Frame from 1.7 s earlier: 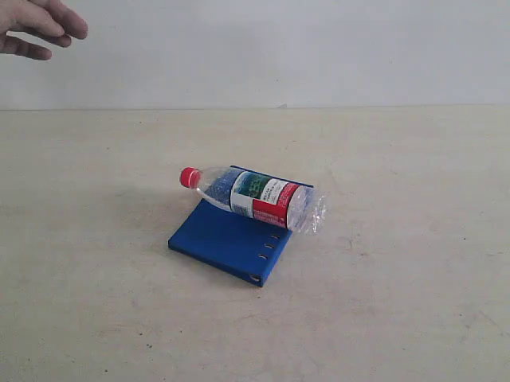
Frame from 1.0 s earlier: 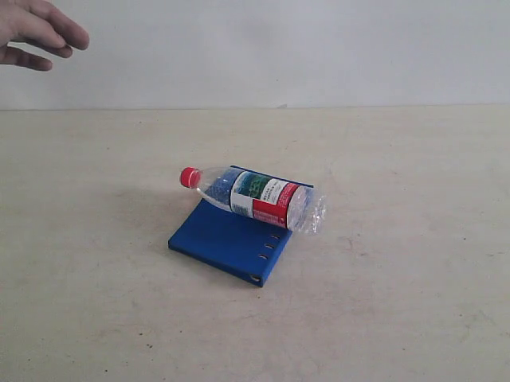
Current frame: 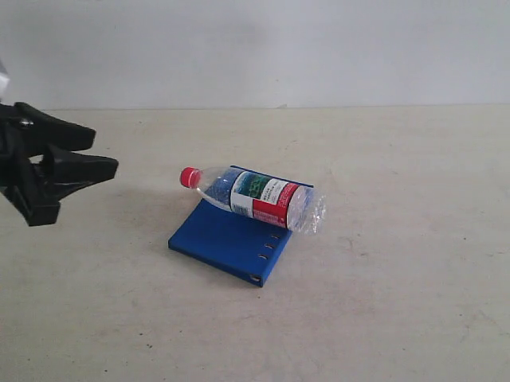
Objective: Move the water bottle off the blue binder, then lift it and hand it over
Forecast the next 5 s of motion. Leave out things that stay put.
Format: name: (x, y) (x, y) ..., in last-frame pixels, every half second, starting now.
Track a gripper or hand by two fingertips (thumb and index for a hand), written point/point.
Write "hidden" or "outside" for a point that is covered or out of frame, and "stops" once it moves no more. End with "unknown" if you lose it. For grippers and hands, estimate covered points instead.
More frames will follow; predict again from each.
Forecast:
clear water bottle with red cap: (255, 198) (255, 198) (255, 198) (255, 197) (256, 195) (256, 186) (257, 168) (170, 71) (157, 73) (143, 85) (80, 71)
human hand: outside outside (151, 11)/(171, 5) (154, 9)/(175, 3) (157, 6)/(179, 2) (159, 4)/(182, 1) outside outside outside outside outside
robot's left gripper: (91, 137)/(113, 167) (161, 153)/(166, 186) (181, 167)/(182, 197) (189, 157)/(189, 188) (189, 174)/(187, 204) (202, 163)/(201, 194) (196, 158)/(196, 179) (157, 41)/(169, 64) (150, 69)/(162, 91) (122, 53)/(142, 68) (60, 28)/(88, 38)

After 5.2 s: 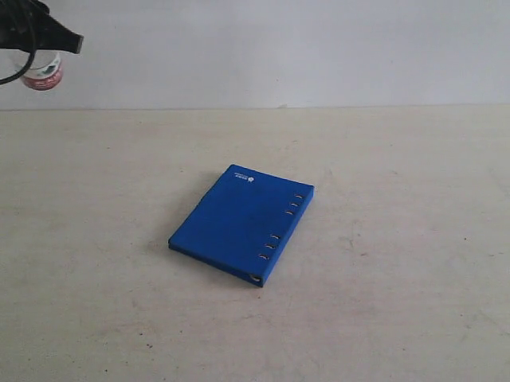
clear water bottle with red cap: (38, 59) (83, 96) (127, 134) (111, 146) (95, 159) (109, 137) (121, 112) (118, 94) (115, 76) (91, 69) (51, 69)
robot's left gripper: (6, 13)/(35, 24) (44, 70)/(74, 70) (79, 94)/(106, 94) (38, 87)/(68, 91) (40, 117)/(70, 122) (66, 121)/(93, 127) (103, 72)/(126, 81) (118, 57)/(140, 66) (118, 32)/(139, 41) (64, 31)/(93, 41) (17, 20)/(59, 25)

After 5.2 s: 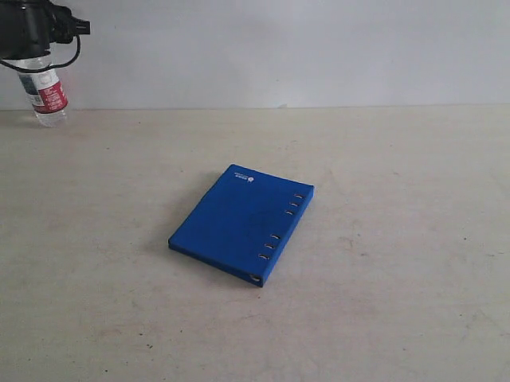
blue ring binder: (243, 224) (243, 224) (243, 224) (243, 224) (243, 224) (243, 224) (243, 224) (243, 224) (243, 224) (243, 224) (255, 227)
robot's left gripper: (14, 19)/(57, 21) outside outside outside (104, 181)/(116, 186) (96, 149)/(100, 150) (26, 42)/(30, 43) (136, 162)/(173, 162) (180, 169)/(210, 167) (178, 190)/(209, 190) (216, 208)/(242, 205)
robot's right gripper: outside outside outside outside outside outside (412, 254)/(413, 254) (304, 217)/(325, 233) (296, 205)/(320, 224) (263, 224)/(290, 237) (266, 223)/(294, 236)

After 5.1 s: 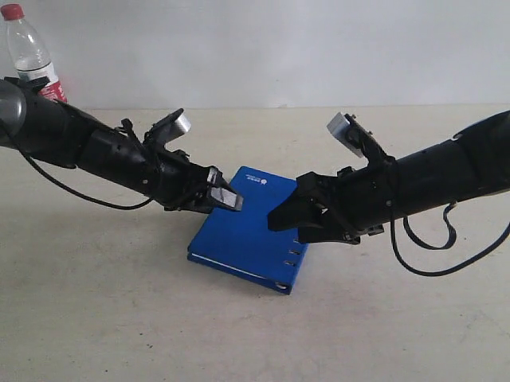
blue ring binder: (258, 228) (278, 236) (287, 238) (303, 240) (303, 241) (304, 243) (308, 245) (320, 246) (316, 246) (306, 242) (299, 239)
human hand: outside outside outside outside outside (185, 4)/(209, 7) (191, 5)/(215, 8) (197, 3)/(221, 5) (201, 3)/(226, 4) stops
robot's left gripper: (219, 209)/(244, 206) (236, 218)/(243, 218) (254, 207)/(270, 199) (256, 227)/(269, 217) (260, 226)/(276, 208) (260, 225)/(276, 208) (266, 230)/(285, 213) (277, 225)/(285, 218) (278, 222)/(279, 221) (265, 222)/(265, 222) (263, 195)/(264, 195)
robot's right gripper: (266, 223)/(295, 236) (266, 223)/(295, 236) (271, 228)/(299, 239) (271, 228)/(300, 239) (313, 203)/(313, 203) (348, 265)/(376, 277) (318, 240)/(338, 258) (318, 239)/(337, 257) (310, 204)/(322, 216) (341, 223)/(376, 230) (329, 234)/(360, 240)

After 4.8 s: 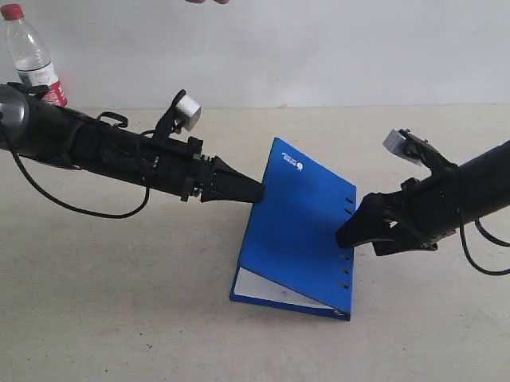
blue ring binder: (298, 236) (301, 242) (288, 256) (274, 271) (274, 271) (291, 270) (301, 269) (298, 272) (295, 276) (295, 272) (290, 263)
human hand: (202, 1)/(226, 2) outside outside (207, 2)/(231, 3) (206, 4)/(231, 4) (210, 3)/(235, 3) (216, 3)/(242, 3) (223, 7)/(249, 7) (225, 11)/(252, 11) stops
robot's left gripper: (263, 195)/(264, 195) (276, 204)/(276, 204) (275, 187)/(275, 187) (216, 203)/(247, 208) (221, 240)/(252, 237) (258, 236)/(280, 223) (270, 220)/(288, 204) (266, 225)/(285, 210) (233, 244)/(263, 236) (258, 261)/(287, 262) (294, 237)/(305, 232)
robot's right gripper: (336, 241)/(369, 248) (330, 223)/(361, 228) (329, 215)/(361, 222) (326, 212)/(357, 220) (315, 211)/(342, 226) (317, 224)/(349, 242) (331, 246)/(367, 258) (337, 273)/(375, 297) (323, 264)/(355, 291) (322, 260)/(352, 286) (316, 251)/(345, 279)

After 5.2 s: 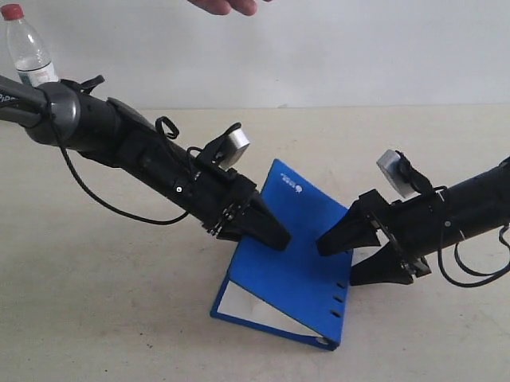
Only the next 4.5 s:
blue ring binder: (288, 259) (286, 251) (294, 221) (288, 213) (272, 226) (279, 209) (312, 134) (389, 212) (368, 157) (353, 67)
human hand: (228, 10)/(254, 11) (224, 10)/(249, 11) (220, 14)/(246, 14) (227, 12)/(254, 12) (232, 10)/(259, 10) (237, 4)/(264, 4) outside (233, 12)/(386, 31) (243, 6)/(320, 15) (284, 5)/(282, 6)
robot's left gripper: (279, 251)/(289, 247) (266, 254)/(271, 253) (277, 214)/(278, 213) (275, 208)/(276, 208) (260, 215)/(276, 212) (188, 87)/(191, 87) (82, 44)/(86, 45) (7, 90)/(11, 91) outside outside
robot's right gripper: (315, 250)/(343, 277) (314, 246)/(340, 274) (319, 253)/(345, 266) (304, 197)/(320, 210) (287, 216)/(295, 218) (291, 218)/(300, 218) (329, 134)/(342, 122) (423, 270)/(446, 240) (380, 200)/(398, 182) (365, 71)/(383, 63)

